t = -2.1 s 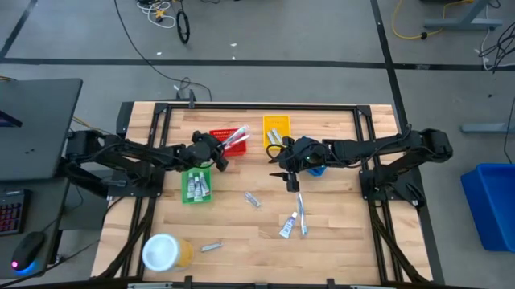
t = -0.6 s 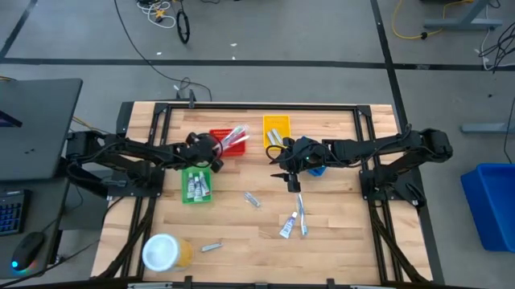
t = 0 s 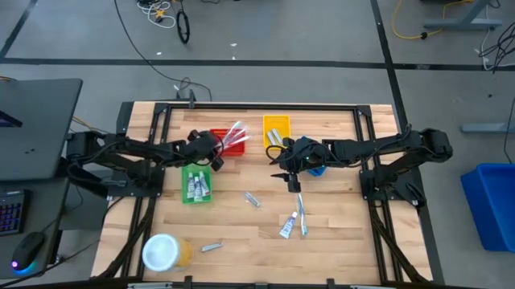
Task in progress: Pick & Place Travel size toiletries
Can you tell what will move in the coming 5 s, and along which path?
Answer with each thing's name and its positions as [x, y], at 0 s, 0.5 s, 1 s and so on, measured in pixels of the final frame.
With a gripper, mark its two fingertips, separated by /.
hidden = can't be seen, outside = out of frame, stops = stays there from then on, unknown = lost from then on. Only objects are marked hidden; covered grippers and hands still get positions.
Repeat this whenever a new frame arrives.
silver nail clipper: [253, 200] [253, 200] [253, 200] [253, 200] [253, 200] [253, 200] [253, 200] hidden hidden hidden [261, 193]
robot's left gripper: [219, 144]/[221, 147] [219, 136]/[224, 141] [216, 137]/[220, 141] [217, 138]/[220, 142] [222, 135]/[226, 140] [241, 145]/[244, 150] [249, 178]/[250, 184] [251, 193]/[250, 204] [249, 195]/[249, 202] [252, 193]/[252, 195] [257, 193]/[257, 195]
robot's right gripper: [272, 175]/[271, 165] [272, 179]/[271, 168] [272, 179]/[271, 168] [272, 179]/[271, 168] [273, 179]/[271, 168] [283, 190]/[282, 180] [284, 203]/[283, 192] [282, 199]/[283, 189] [282, 200]/[282, 189] [272, 205]/[272, 192] [268, 201]/[268, 188]

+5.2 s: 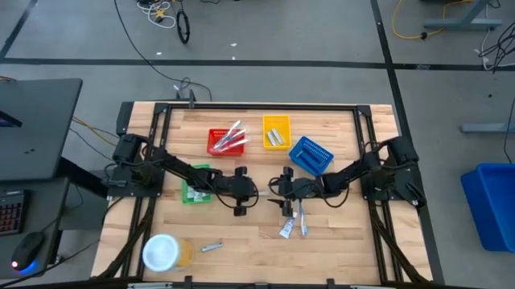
silver nail clipper: [261, 193] [263, 193] [265, 193] hidden hidden hidden [282, 133] [281, 138] [280, 141] [282, 142] [283, 144]
robot's left gripper: [257, 194]/[257, 196] [260, 193]/[260, 195] [261, 193]/[261, 195] [261, 192]/[261, 195] [261, 187]/[261, 194] [261, 185]/[262, 192] [262, 183]/[264, 190] [262, 179]/[264, 186] stops
robot's right gripper: [267, 199]/[268, 186] [268, 199]/[268, 189] [268, 196]/[268, 192] [268, 195]/[268, 193] [271, 189]/[272, 187] [285, 145]/[286, 143] [279, 134]/[281, 132] [276, 138]/[280, 132] [273, 139]/[279, 131] [288, 141]/[293, 132] [290, 149]/[293, 140]

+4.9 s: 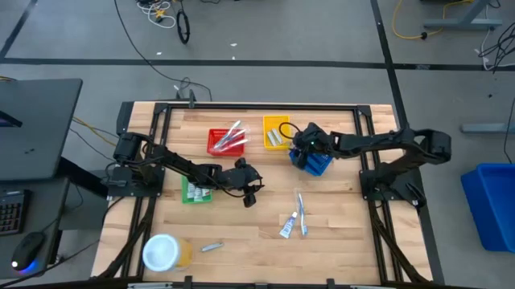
small toothpaste tube: [288, 226] [288, 226] [288, 226] [288, 226] [288, 226] [288, 226] [288, 226] [288, 226] [288, 225] [288, 222] [285, 207]
robot's right gripper: [290, 149]/[293, 140] [290, 137]/[294, 129] [290, 127]/[295, 119] [292, 146]/[295, 138] [289, 140]/[293, 132] [285, 137]/[288, 129] [281, 166]/[284, 156] [293, 219]/[291, 208] [295, 229]/[289, 216] [291, 226]/[288, 219] [284, 206]/[282, 201]

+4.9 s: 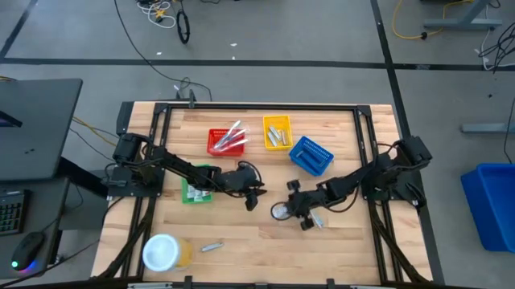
small toothpaste tube: [286, 210] [281, 193] [277, 187] [276, 184] [274, 183] [240, 172] [212, 169] [195, 179] [195, 181] [196, 181] hidden
robot's left gripper: [264, 185]/[267, 191] [263, 186]/[267, 190] [265, 184]/[268, 189] [267, 186]/[268, 186] [266, 187]/[266, 187] [238, 176]/[238, 176] [199, 168]/[199, 168] [190, 174]/[190, 174] [188, 177]/[190, 178] [205, 180]/[208, 186] [226, 179]/[227, 185]
robot's right gripper: [286, 213]/[284, 209] [281, 194]/[281, 189] [278, 187]/[278, 182] [277, 185]/[277, 180] [276, 187]/[277, 179] [277, 187]/[278, 177] [275, 186]/[277, 177] [275, 186]/[277, 177] [275, 186]/[277, 177] [276, 195]/[277, 186] [303, 209]/[306, 201]

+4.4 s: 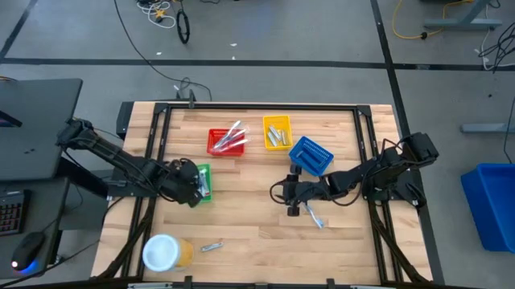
wrapped blue toothbrush: [311, 210] [311, 210] [311, 210] [305, 206] [287, 197] [275, 185] [275, 185] [264, 185] [257, 182] [257, 184] [241, 168]
robot's left gripper: [197, 181]/[201, 186] [226, 180]/[227, 186] [227, 180]/[229, 186] [231, 185]/[233, 191] [235, 185]/[237, 191] [240, 182]/[242, 189] [250, 173]/[252, 184] [253, 174]/[254, 185] [253, 176]/[253, 185] [253, 180]/[253, 182] [250, 171]/[250, 173]
robot's right gripper: [275, 193]/[276, 183] [298, 206]/[300, 198] [305, 209]/[307, 202] [301, 203]/[302, 202] [281, 198]/[281, 198] [266, 183]/[266, 182] [266, 183]/[266, 182] [257, 181]/[257, 180] [251, 181]/[251, 180] [251, 183]/[251, 181] [260, 186]/[260, 178]

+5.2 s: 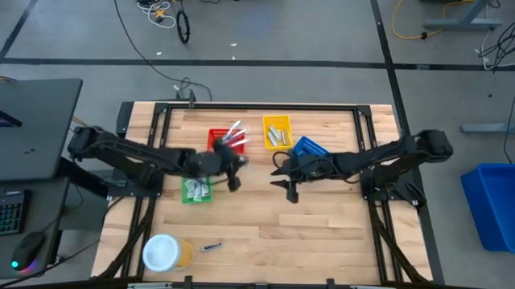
wrapped blue toothbrush: [235, 161] [230, 155] [225, 150] [222, 146] stops
robot's left gripper: [248, 160]/[249, 162] [229, 132]/[230, 133] [228, 137]/[229, 138] [230, 137]/[234, 142] [234, 136]/[239, 143] [244, 168]/[245, 177] [236, 206]/[238, 215] [220, 233]/[223, 243] [210, 240]/[213, 253] [208, 238]/[210, 247] [220, 231]/[221, 234]
robot's right gripper: [270, 182]/[270, 175] [273, 174]/[275, 167] [273, 173]/[275, 167] [273, 173]/[274, 167] [273, 173]/[274, 167] [277, 181]/[278, 174] [281, 184]/[283, 178] [280, 184]/[281, 178] [279, 183]/[280, 178] [279, 184]/[281, 178] [300, 183]/[301, 177]

